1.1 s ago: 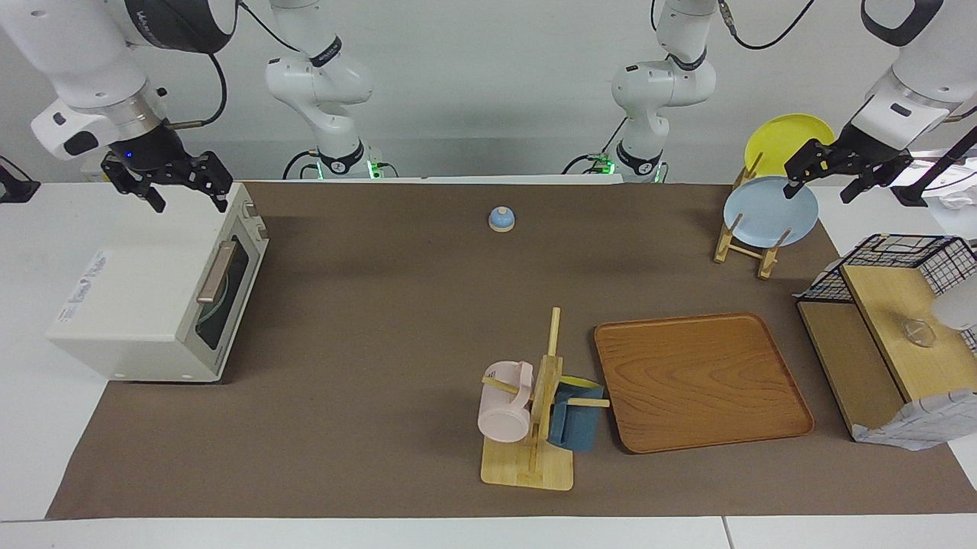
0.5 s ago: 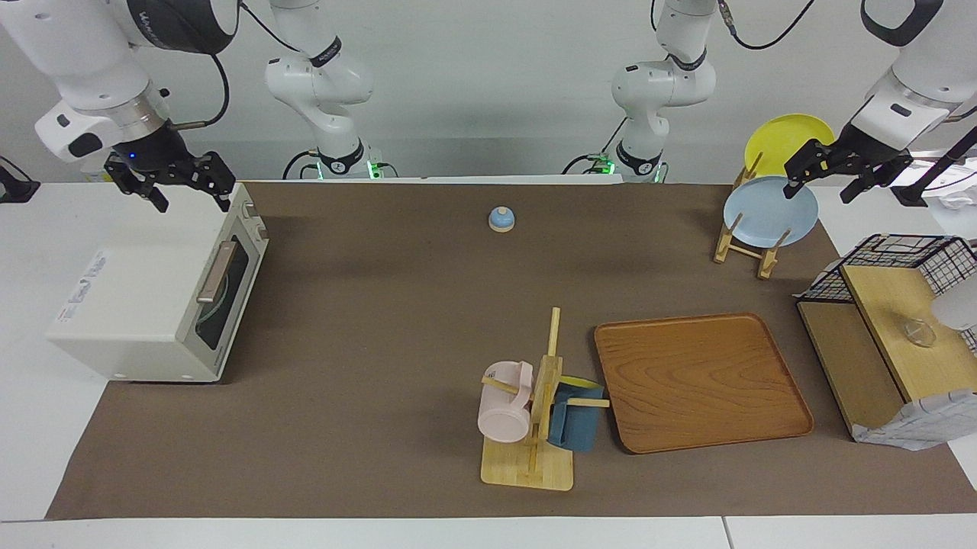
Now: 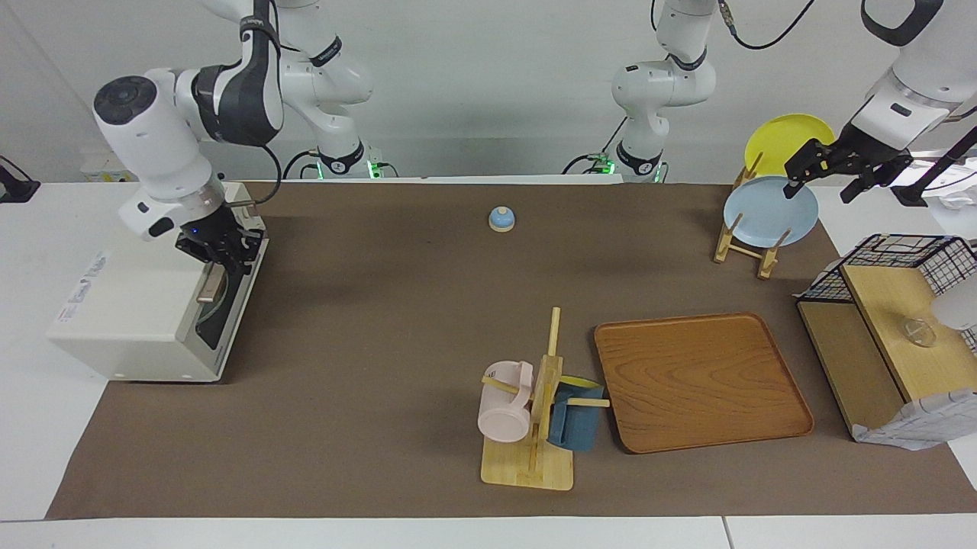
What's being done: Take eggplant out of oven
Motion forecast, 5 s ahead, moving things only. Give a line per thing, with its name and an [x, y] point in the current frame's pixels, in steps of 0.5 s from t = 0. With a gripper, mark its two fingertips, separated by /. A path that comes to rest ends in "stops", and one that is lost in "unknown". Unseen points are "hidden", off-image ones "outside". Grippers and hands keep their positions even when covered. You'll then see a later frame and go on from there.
oven door with glass window: [224, 290] [224, 290] [225, 290] [226, 290] [259, 305] [275, 315] stops
pale green plate: hidden hidden hidden hidden [206, 291] [224, 295] [227, 297] [237, 303] [247, 309] [371, 286] [485, 311]
dark purple eggplant: hidden hidden hidden hidden [192, 297] [211, 299] [214, 300] [223, 306] [233, 312] [356, 292] [472, 314]
robot's right gripper: [233, 271]/[248, 270] [230, 278]/[230, 278] [222, 271]/[223, 271] [220, 273]/[221, 273] [301, 312]/[301, 312] [321, 336]/[326, 336] [287, 299]/[312, 302] [255, 302]/[280, 305] [279, 304]/[281, 304] [421, 284]/[423, 285] [526, 316]/[527, 316]

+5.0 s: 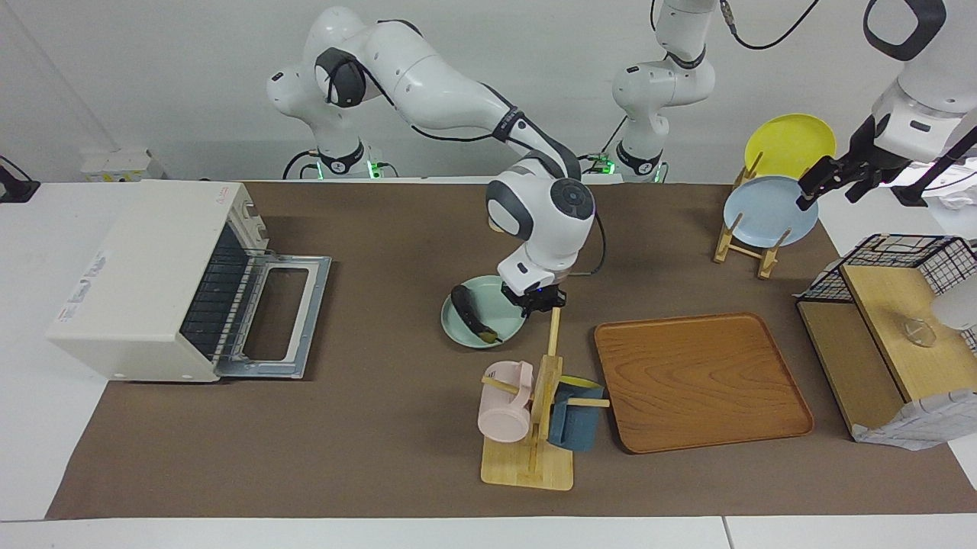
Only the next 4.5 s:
oven door with glass window: [276, 316] [276, 316] [276, 316] [275, 315] [265, 308] [233, 294] [224, 290] stops
dark purple eggplant: [472, 314] [482, 314] [482, 314] [483, 314] [489, 316] [507, 319] [604, 343] [709, 369] [698, 375] [698, 375]
robot's left gripper: [805, 205]/[851, 197] [754, 246]/[799, 240] [579, 304]/[619, 296] [475, 313]/[513, 304] [471, 320]/[491, 315] [480, 317]/[493, 313] [624, 349]/[639, 345] [697, 368]/[712, 366] [691, 347]/[730, 342] [763, 218]/[815, 215]
robot's right gripper: [522, 315]/[524, 315] [506, 315]/[532, 321] [353, 328]/[358, 329] [325, 328]/[326, 328] [307, 315]/[307, 315] [214, 282]/[230, 281] [173, 219]/[231, 217] [162, 194]/[221, 194] stops

